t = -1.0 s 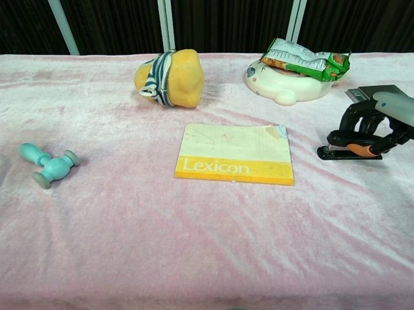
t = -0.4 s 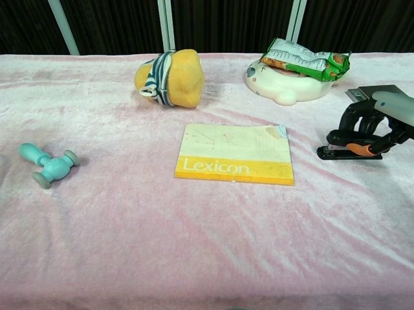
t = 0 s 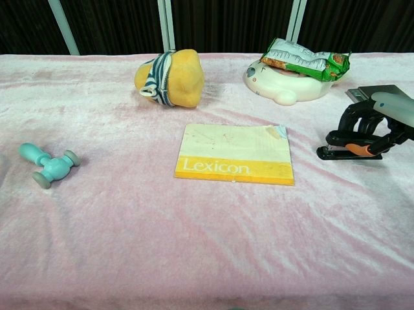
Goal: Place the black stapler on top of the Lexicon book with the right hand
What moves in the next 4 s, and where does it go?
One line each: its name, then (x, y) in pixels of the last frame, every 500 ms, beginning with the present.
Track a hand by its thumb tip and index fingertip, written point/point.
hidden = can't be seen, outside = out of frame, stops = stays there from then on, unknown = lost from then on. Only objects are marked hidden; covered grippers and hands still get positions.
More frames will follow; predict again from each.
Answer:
black stapler: (352, 145) (352, 145) (345, 137) (290, 128) (252, 127) (239, 132) (240, 138) stops
right robot hand: (346, 145)/(341, 134) (347, 145)/(342, 134) (340, 135)/(335, 121) (283, 124)/(278, 111) (241, 124)/(239, 111) (227, 130)/(227, 113) (231, 141)/(228, 106) (270, 131)/(276, 76) (386, 116)/(413, 62)

